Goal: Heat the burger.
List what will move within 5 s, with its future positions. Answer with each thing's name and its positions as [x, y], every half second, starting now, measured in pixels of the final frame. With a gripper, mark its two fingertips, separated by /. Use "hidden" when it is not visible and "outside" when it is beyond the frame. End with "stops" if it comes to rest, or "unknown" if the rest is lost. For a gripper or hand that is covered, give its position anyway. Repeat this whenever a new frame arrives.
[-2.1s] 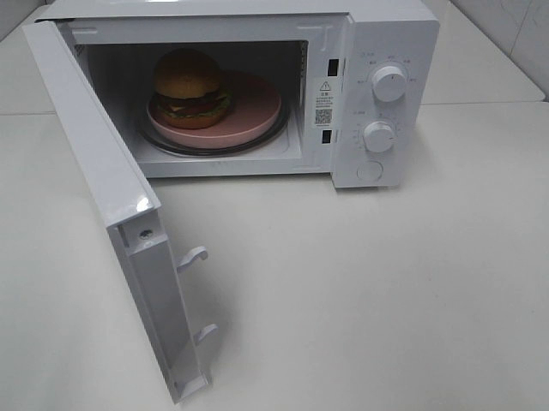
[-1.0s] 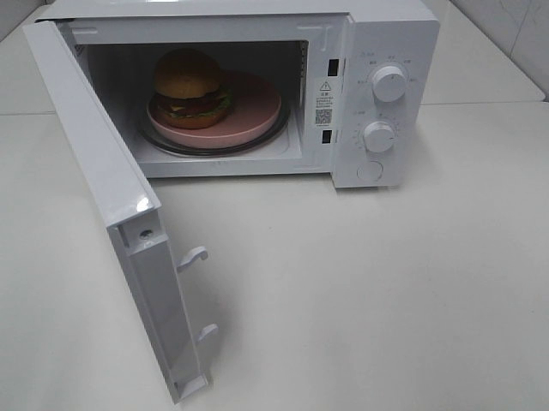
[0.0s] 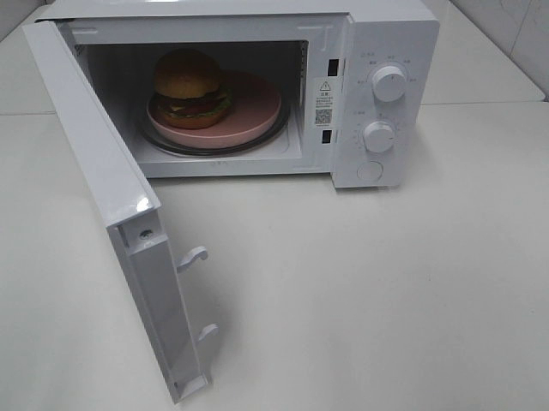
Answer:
white microwave door: [113, 197] [113, 197] [113, 197] [113, 197] [113, 197] [113, 197] [113, 197] [145, 174] [199, 137] [203, 125] [200, 114]
left gripper: outside outside outside outside outside outside [2, 106]/[4, 118] [40, 101]/[43, 113] [104, 92]/[106, 104] [153, 89]/[154, 103] [203, 76]/[204, 88]

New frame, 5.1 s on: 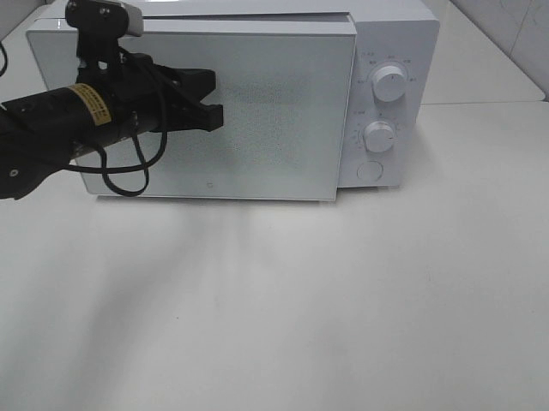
left gripper: [213, 73]/[214, 86] [274, 71]/[274, 84] [297, 62]/[296, 75] [290, 67]/[290, 79] [242, 81]/[250, 90] [146, 133]/[160, 145] outside outside outside outside outside

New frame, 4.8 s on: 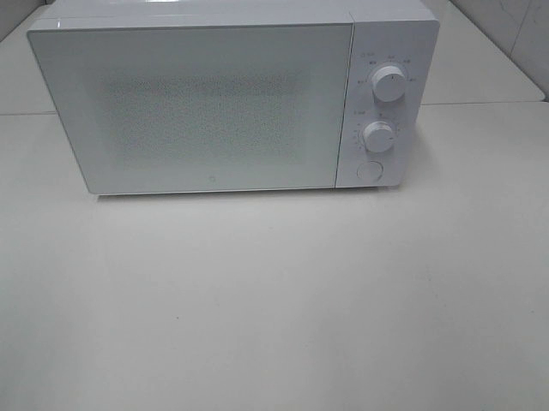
right gripper: outside outside outside outside outside outside outside outside [517, 79]/[547, 82] [507, 93]/[547, 99] [482, 109]/[538, 119]

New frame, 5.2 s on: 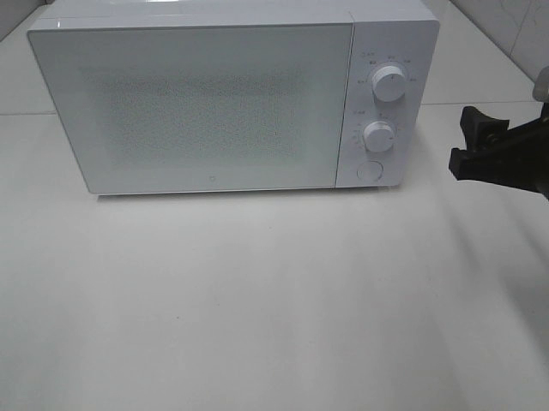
right gripper: [466, 116]/[532, 127] [422, 139]/[494, 149] [378, 145]/[451, 151] [350, 144]/[422, 143] [348, 144]/[415, 143] [350, 137]/[412, 136] [345, 137]/[405, 135] [342, 139]/[402, 136] [353, 134]/[409, 133] [360, 134]/[396, 134] [364, 130]/[393, 140]

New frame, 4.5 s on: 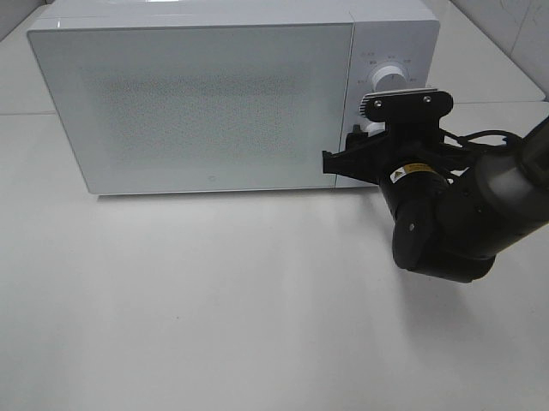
right gripper: [360, 134]/[396, 134] [364, 130]/[393, 140] [368, 126]/[389, 145] [371, 122]/[386, 151] [375, 122]/[382, 151] [379, 121]/[378, 152] [381, 117]/[374, 151] [377, 99]/[371, 141] [372, 80]/[368, 132] [365, 74]/[378, 121] [370, 97]/[407, 121]

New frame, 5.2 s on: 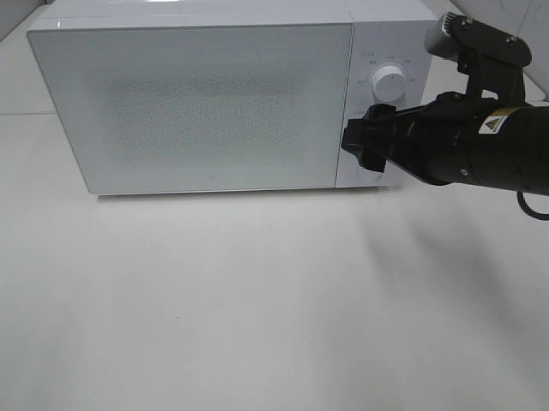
right gripper: [376, 111]/[420, 124] [430, 149]/[473, 156] [494, 217]/[527, 224] outside outside outside outside outside outside outside outside

